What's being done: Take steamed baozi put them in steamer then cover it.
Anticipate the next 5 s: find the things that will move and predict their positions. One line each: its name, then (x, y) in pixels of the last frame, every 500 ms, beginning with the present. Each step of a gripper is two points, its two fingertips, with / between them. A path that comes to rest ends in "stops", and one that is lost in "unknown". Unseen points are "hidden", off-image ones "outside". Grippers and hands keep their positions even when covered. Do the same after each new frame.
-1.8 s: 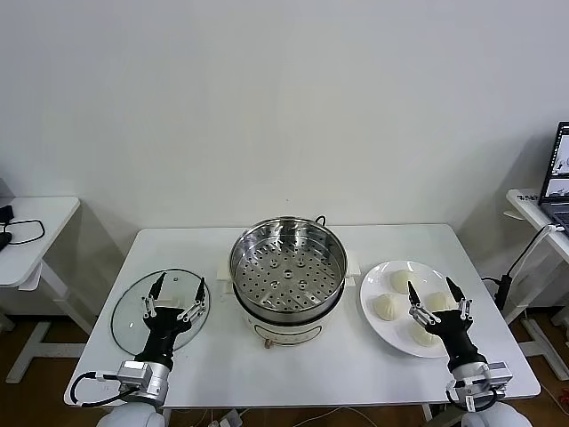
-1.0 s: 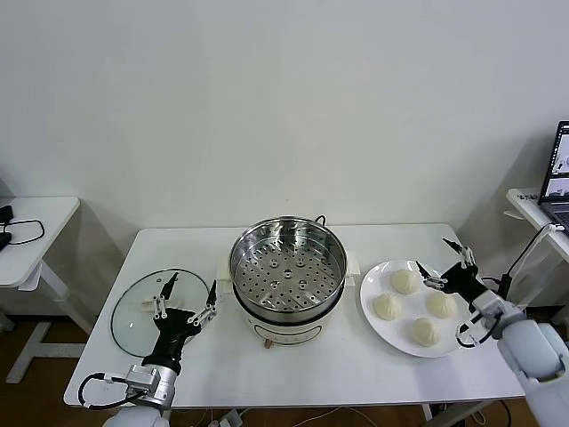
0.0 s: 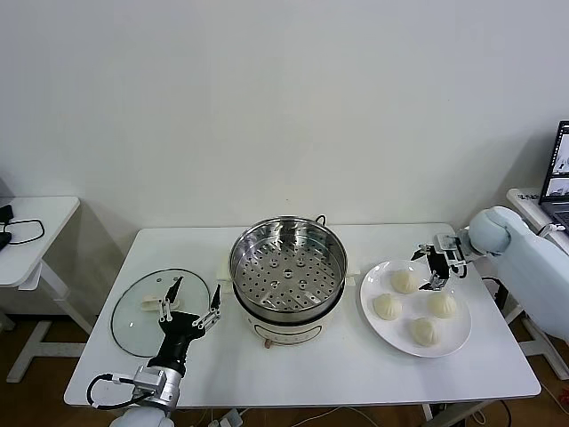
white baozi: (405, 281) (405, 281) (404, 281) (404, 281) (407, 263) (372, 227) (336, 228) (303, 240) (288, 247) stops
robot's left gripper: (184, 276)/(222, 283) (181, 277)/(220, 284) (178, 276)/(217, 283) (177, 276)/(216, 282) (178, 274)/(217, 281) (169, 275)/(209, 281) (155, 276)/(195, 281) (145, 279)/(185, 284) stops
robot's right gripper: (414, 257)/(422, 286) (408, 261)/(416, 289) (405, 265)/(413, 291) (404, 267)/(411, 289) (404, 243)/(414, 266) (351, 209)/(375, 227) (296, 225)/(324, 231) (279, 242)/(305, 244) (276, 246)/(302, 249) (281, 228)/(313, 236) (359, 224)/(385, 250)

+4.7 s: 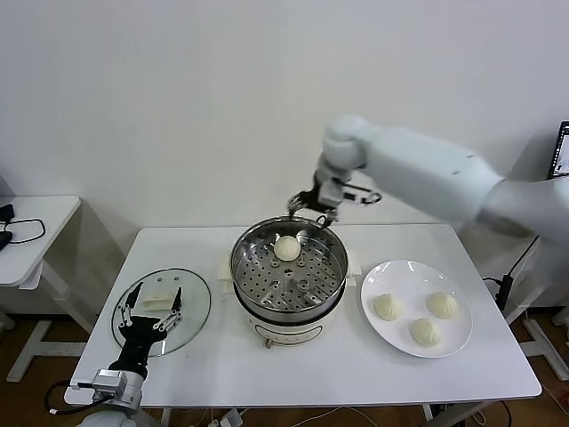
white baozi: (387, 307) (387, 307) (387, 307) (387, 307) (387, 307) (386, 305) (393, 293) (368, 257) (330, 263) (293, 268) (255, 274)
robot's left gripper: (144, 281)/(184, 286) (147, 281)/(187, 286) (148, 282)/(188, 286) (149, 284)/(188, 288) (150, 284)/(189, 288) (150, 283)/(190, 288) (153, 282)/(193, 287) (151, 280)/(190, 285) (140, 281)/(181, 285) (133, 283)/(173, 287) (131, 286)/(171, 289)
robot's right gripper: (308, 215)/(339, 230) (380, 244)/(401, 274) (396, 277)/(408, 308) (392, 289)/(400, 319) (385, 288)/(393, 318) (387, 290)/(393, 315) (392, 273)/(399, 299) (358, 241)/(366, 270) (292, 244)/(298, 272) (259, 258)/(265, 284) (254, 255)/(259, 285)

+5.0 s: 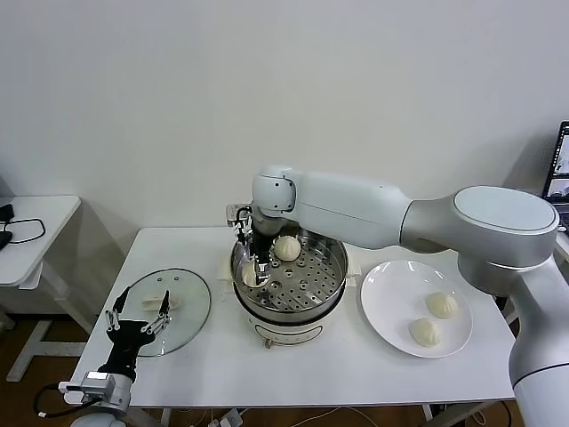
white baozi: (425, 332) (425, 332) (425, 332) (425, 332) (425, 332) (425, 332) (426, 329) (388, 300) (351, 271) (317, 252) (300, 274)
robot's left gripper: (131, 286)/(171, 289) (134, 287)/(175, 290) (138, 285)/(180, 289) (139, 285)/(180, 289) (140, 287)/(181, 290) (143, 287)/(184, 291) (145, 287)/(185, 291) (146, 284)/(187, 289) (142, 284)/(183, 288) (138, 286)/(179, 290) (135, 288)/(175, 292)
robot's right gripper: (254, 255)/(259, 285) (330, 231)/(338, 263) (413, 272)/(427, 306) (428, 301)/(443, 334) (423, 310)/(438, 343) (422, 317)/(435, 345) (423, 313)/(435, 339) (406, 252)/(420, 277) (343, 223)/(371, 240) (296, 257)/(328, 262) (275, 286)/(307, 287)

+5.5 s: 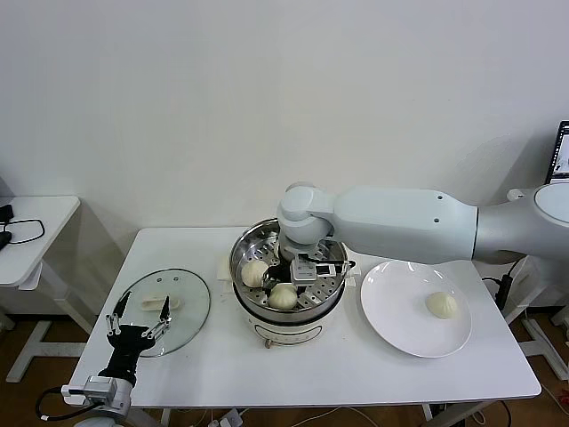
white baozi: (441, 304) (441, 304) (441, 304) (441, 304) (441, 304) (441, 304) (441, 304) (436, 297) (408, 268) (376, 259) (341, 262)
robot's left gripper: (132, 290)/(172, 294) (135, 292)/(175, 296) (140, 290)/(181, 295) (146, 289)/(186, 294) (148, 287)/(188, 293) (152, 288)/(191, 293) (151, 288)/(191, 293) (152, 287)/(191, 293) (155, 284)/(195, 290) (148, 282)/(188, 287) (138, 284)/(178, 288)
robot's right gripper: (268, 300)/(300, 300) (271, 285)/(308, 289) (350, 240)/(380, 265) (421, 263)/(440, 293) (447, 282)/(463, 312) (443, 285)/(457, 315) (439, 289)/(451, 316) (441, 284)/(452, 309) (419, 249)/(429, 277) (358, 244)/(369, 274) (323, 250)/(333, 277)

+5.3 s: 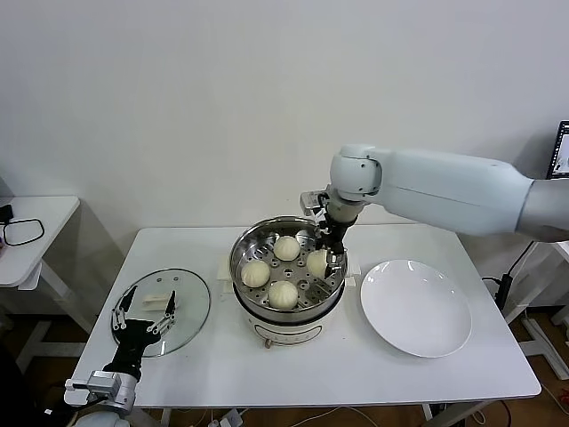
robot's left gripper: (138, 284)/(178, 289) (136, 285)/(176, 289) (135, 284)/(175, 288) (140, 276)/(181, 282) (151, 265)/(192, 272) (160, 263)/(201, 270) (149, 268)/(184, 282) (152, 287)/(168, 306) (152, 289)/(162, 308) (156, 276)/(164, 295) (161, 268)/(168, 286)
robot's right gripper: (318, 253)/(327, 279) (313, 260)/(321, 285) (318, 244)/(327, 274) (344, 228)/(345, 263) (373, 191)/(350, 219) (440, 228)/(403, 235) (455, 264)/(417, 261) (458, 272)/(420, 267) (456, 277)/(418, 271) (456, 282)/(419, 276) (457, 283)/(419, 277)

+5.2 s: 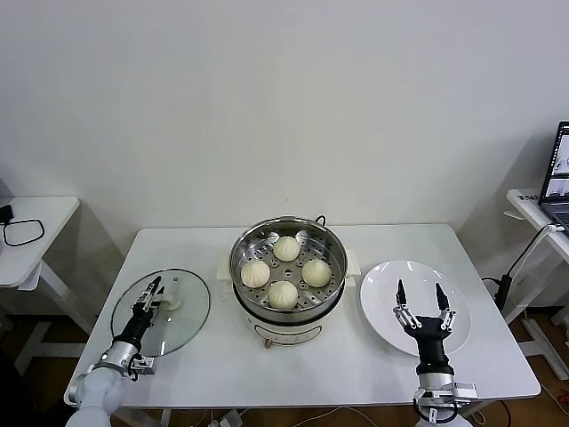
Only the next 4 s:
glass lid with white handle: (161, 312) (159, 312) (145, 295) (180, 281) (222, 268) (267, 257) (287, 259) stops
robot's left gripper: (163, 271)/(168, 285) (167, 279)/(168, 282) (153, 262)/(154, 265) (151, 232)/(153, 235) (207, 220)/(209, 224) (268, 218)/(269, 222) (293, 219)/(294, 223) (299, 219)/(299, 222) (296, 222)/(296, 226)

